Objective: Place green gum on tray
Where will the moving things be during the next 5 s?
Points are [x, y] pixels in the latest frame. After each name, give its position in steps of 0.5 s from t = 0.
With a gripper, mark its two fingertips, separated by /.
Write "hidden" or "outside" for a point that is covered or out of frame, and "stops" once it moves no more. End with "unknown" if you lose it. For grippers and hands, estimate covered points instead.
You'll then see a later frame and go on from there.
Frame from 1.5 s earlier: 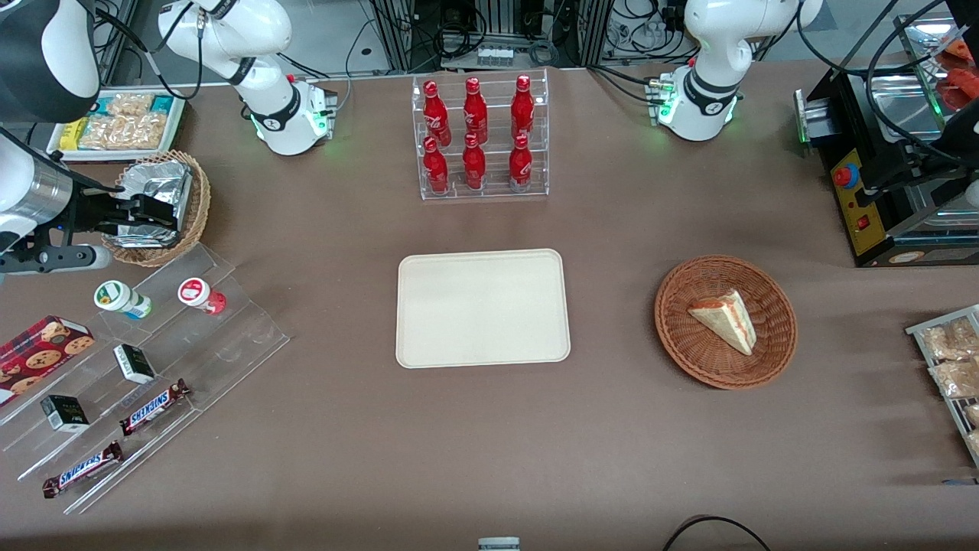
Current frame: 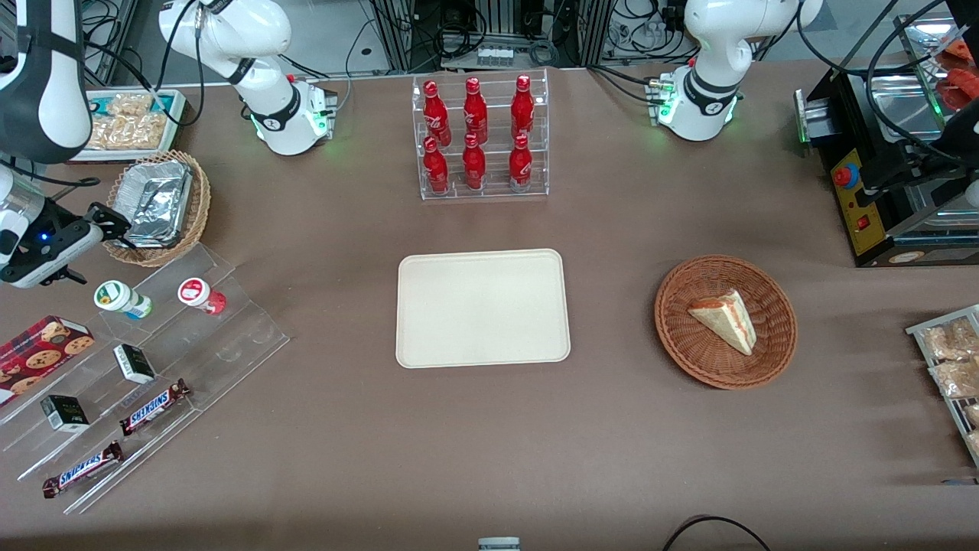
green gum bottle with white lid: [122, 298] [122, 298] [122, 298] [122, 298] [122, 298] [130, 298] [187, 295] [295, 286] hidden hidden hidden
gripper: [86, 280]/[131, 248] [75, 297]/[120, 265] [80, 309]/[122, 277] [89, 314]/[130, 282] [103, 314]/[133, 289] [111, 308]/[135, 289] [170, 306]/[196, 288] [298, 286]/[326, 274] [396, 286]/[422, 280] [445, 293]/[470, 292] [458, 310]/[482, 309]

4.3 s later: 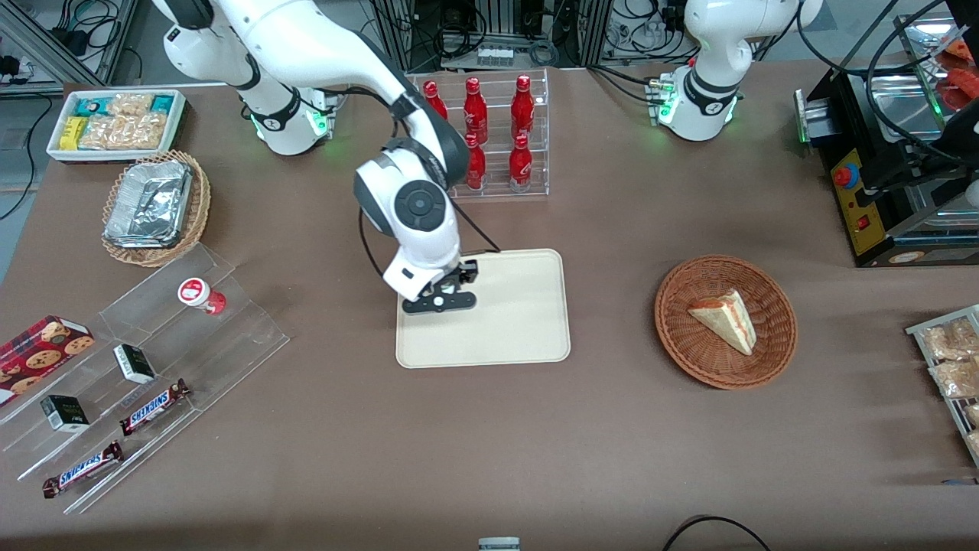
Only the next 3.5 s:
gripper: [431, 289]/[457, 286] [454, 305]/[479, 304] [461, 311]/[486, 310] [454, 311]/[494, 310] [451, 314]/[492, 311] [423, 294]/[467, 286] [360, 279]/[407, 264] [275, 297]/[325, 283]

